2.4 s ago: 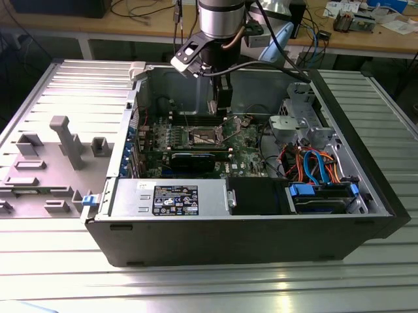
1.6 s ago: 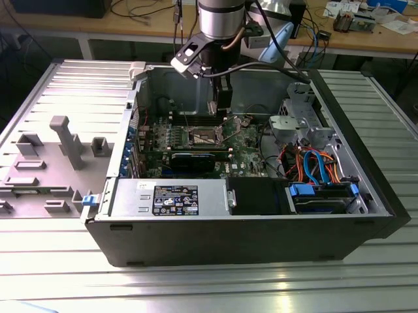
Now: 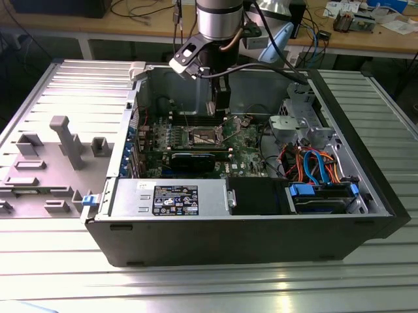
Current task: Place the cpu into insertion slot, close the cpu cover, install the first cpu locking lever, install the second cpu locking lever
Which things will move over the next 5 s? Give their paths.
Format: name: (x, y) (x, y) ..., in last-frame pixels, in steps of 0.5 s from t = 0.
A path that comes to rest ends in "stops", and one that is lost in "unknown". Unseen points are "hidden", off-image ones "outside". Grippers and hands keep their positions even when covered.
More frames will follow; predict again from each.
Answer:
square CPU chip: (218, 109) (217, 109) (215, 110) (215, 111) (215, 112) (214, 113) (214, 114) stops

